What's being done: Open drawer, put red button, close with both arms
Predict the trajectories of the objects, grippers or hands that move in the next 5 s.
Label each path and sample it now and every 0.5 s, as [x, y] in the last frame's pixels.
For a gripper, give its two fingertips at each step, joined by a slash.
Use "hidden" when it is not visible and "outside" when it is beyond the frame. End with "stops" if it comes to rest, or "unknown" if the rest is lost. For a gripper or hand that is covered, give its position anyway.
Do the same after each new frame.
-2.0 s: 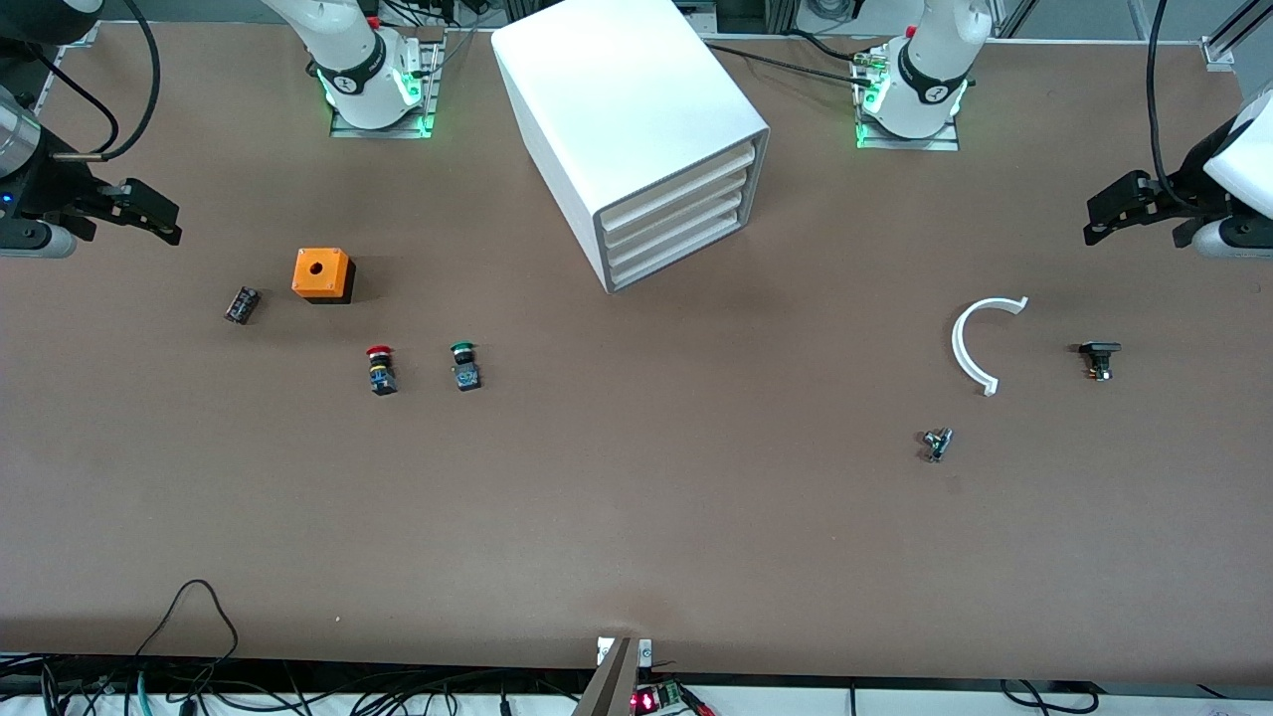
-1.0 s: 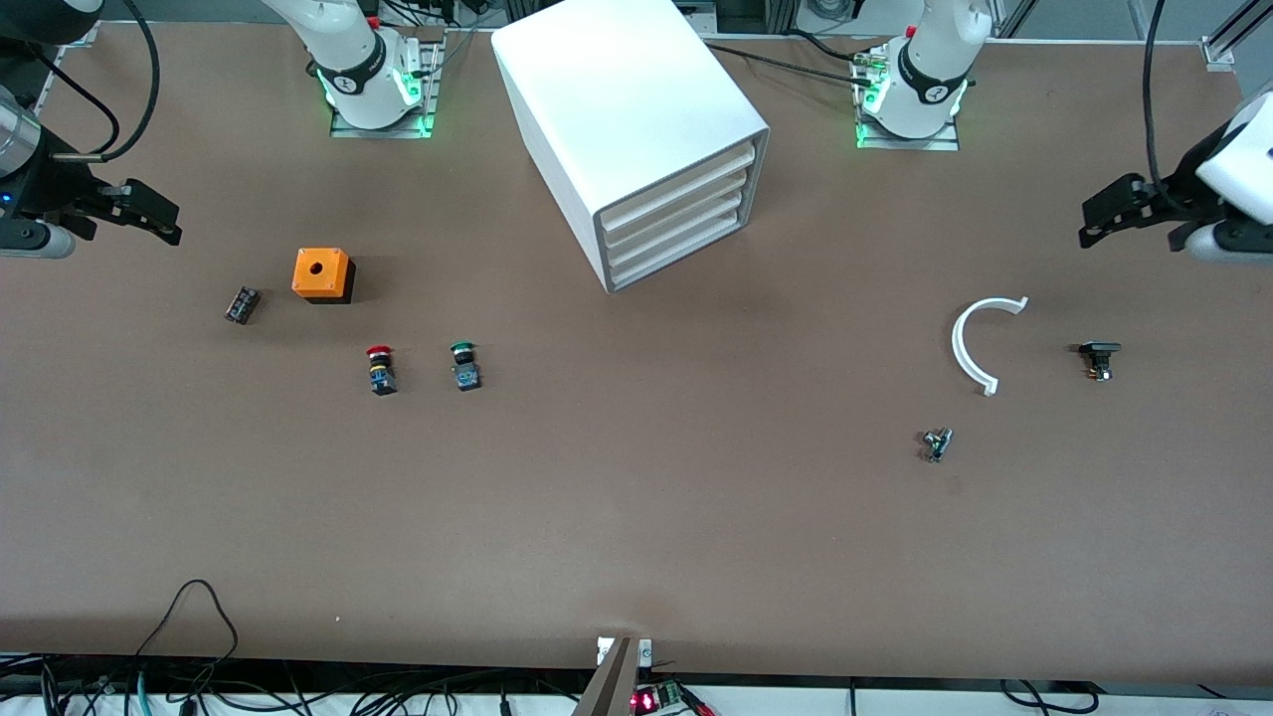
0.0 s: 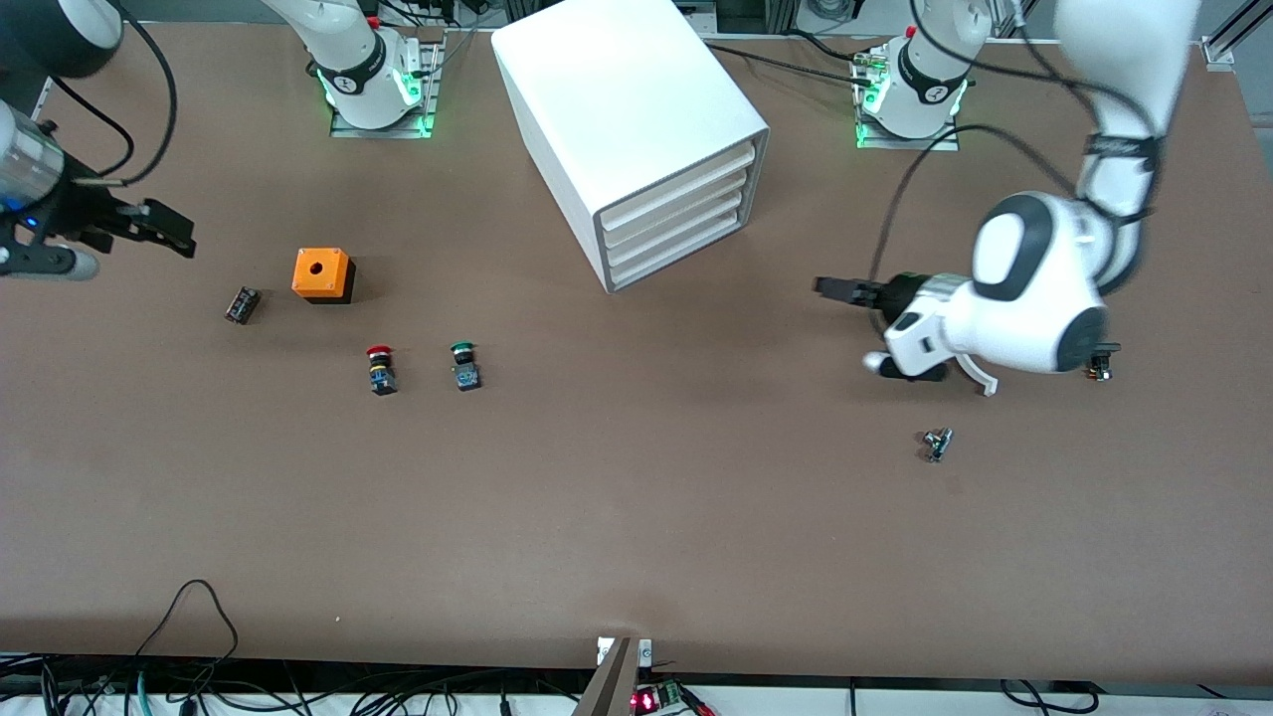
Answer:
white drawer: [644, 151] [644, 151] [664, 180] [683, 209] [702, 239] [709, 254] stops
robot's left gripper: [817, 283]/[862, 290] [696, 238]/[736, 244] [671, 208]/[710, 216] [677, 205]/[697, 210] [742, 286]/[758, 288] [769, 322]/[806, 328] [940, 337]/[992, 344] [1066, 259]/[1144, 264] [1073, 257]/[1153, 259] stops
robot's right gripper: [114, 248]/[190, 253] [180, 307]/[248, 307] [261, 356]/[322, 352] [311, 371]/[367, 363] [328, 382]/[381, 367] [343, 382]/[394, 365] [352, 385]/[402, 368] [363, 382]/[397, 370] [371, 384]/[389, 377] [367, 394]/[385, 388] [425, 396]/[444, 384]

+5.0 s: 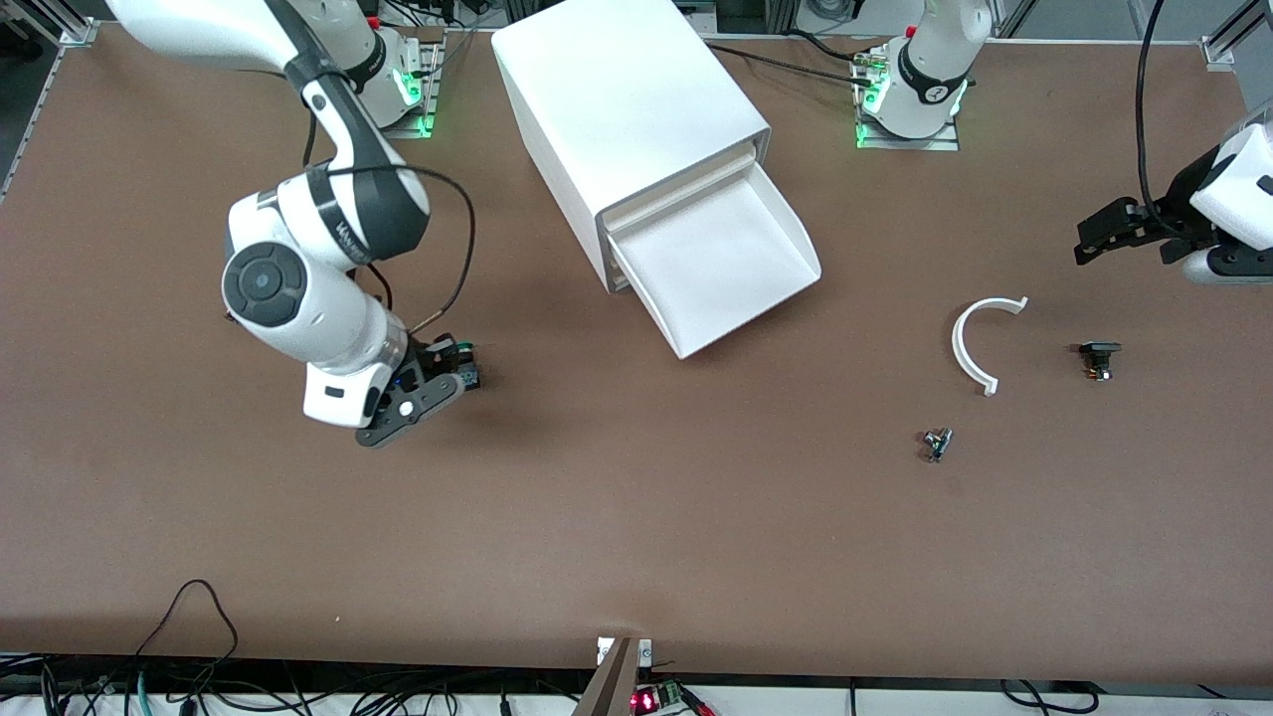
red push button: hidden hidden hidden [652, 271] [684, 259] [692, 264] [693, 264] [694, 263] [687, 254] [682, 249] hidden
white drawer: [710, 257] [710, 257] [710, 257] [710, 257] [710, 257] [710, 257] [710, 257] [710, 257] [700, 245] [684, 221] [661, 180]
robot's left gripper: [1080, 257]/[1159, 256] [1081, 257]/[1160, 257] [1081, 257]/[1160, 256] [1084, 258]/[1163, 257] [1084, 261]/[1163, 260] [1082, 268]/[1160, 267] [1030, 317]/[1101, 312] [865, 359]/[919, 339] [778, 359]/[825, 336] [701, 282]/[752, 273] [681, 241]/[732, 237]
robot's right gripper: [425, 396]/[444, 384] [531, 361]/[544, 340] [623, 307]/[625, 284] [667, 280]/[663, 260] [697, 265]/[690, 247] [701, 270]/[694, 252] [715, 279]/[703, 228] [517, 368]/[554, 309] [359, 368]/[432, 359] [145, 348]/[219, 375] [61, 323]/[137, 342]

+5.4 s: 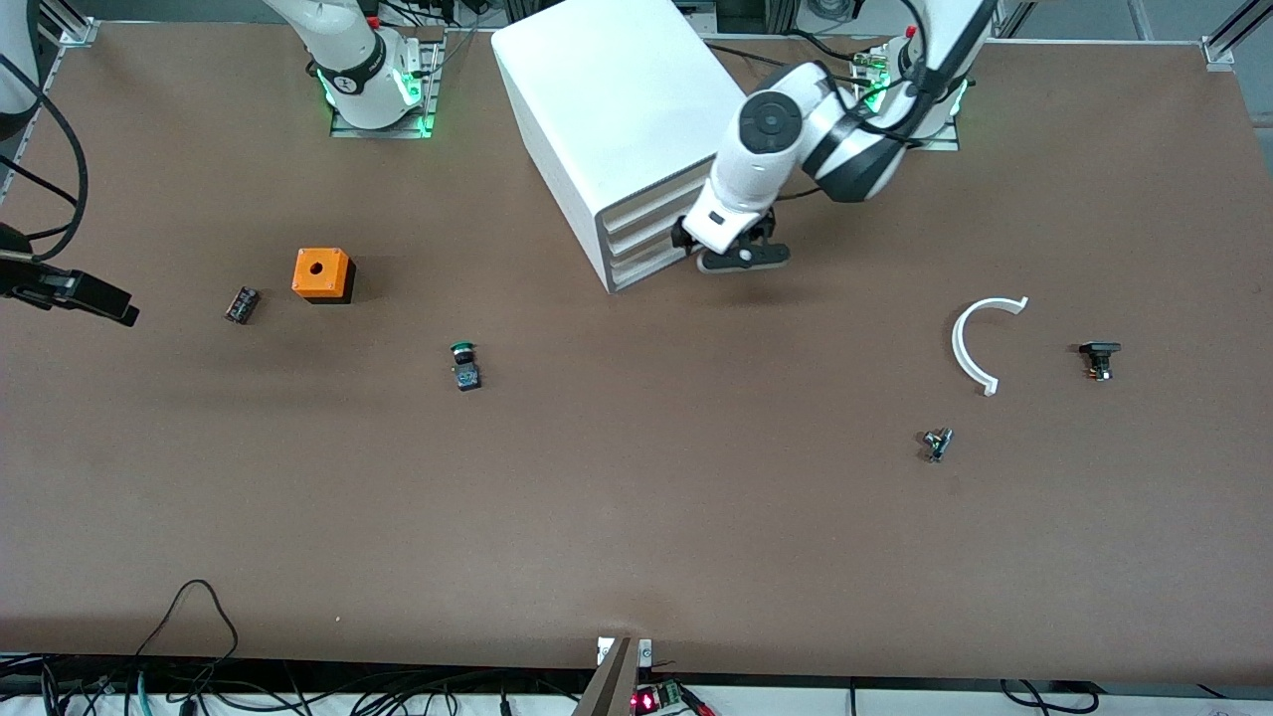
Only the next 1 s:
robot's left gripper: [687, 247]/[739, 242] [829, 325]/[884, 306] [1006, 269]/[1079, 261]
robot's right gripper: [55, 302]/[131, 317] [77, 272]/[152, 282] [78, 260]/[154, 268]

